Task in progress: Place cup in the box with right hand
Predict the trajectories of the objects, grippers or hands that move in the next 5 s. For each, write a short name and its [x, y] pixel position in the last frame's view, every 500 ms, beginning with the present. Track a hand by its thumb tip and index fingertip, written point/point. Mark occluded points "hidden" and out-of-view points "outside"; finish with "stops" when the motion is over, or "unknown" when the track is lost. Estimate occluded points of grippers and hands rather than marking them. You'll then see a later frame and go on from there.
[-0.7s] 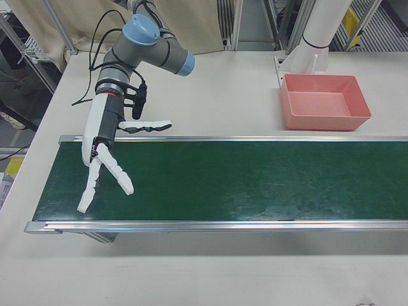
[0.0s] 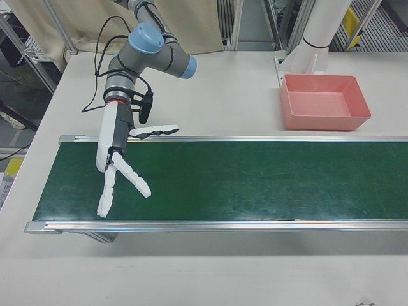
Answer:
blue plastic cup: hidden hidden hidden hidden hidden hidden hidden [352, 173] [305, 173] [263, 173] [221, 172]
five-fingered robot hand: [178, 129]/[149, 195] [183, 134]/[155, 199] [187, 139]/[162, 202] [191, 142]/[168, 205] [195, 143]/[173, 206] [199, 144]/[178, 207] [202, 146]/[185, 208] [205, 147]/[190, 208] [207, 143]/[193, 207] [212, 147]/[198, 208] [216, 153]/[202, 208]

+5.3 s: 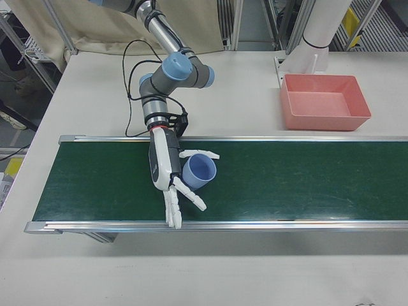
blue plastic cup: [199, 172] [239, 135] [279, 99] [314, 67] [328, 58] [339, 51] [327, 67] [314, 84] [305, 95] [305, 93] [304, 91]
five-fingered robot hand: [219, 157]/[205, 208] [249, 121]/[248, 164] [280, 85]/[292, 120] [307, 55]/[329, 82] [321, 48]/[342, 73] [333, 42]/[354, 65] [334, 39]/[358, 68] [336, 35]/[362, 70] [323, 42]/[346, 81] [273, 76]/[274, 114] [223, 109]/[202, 147]

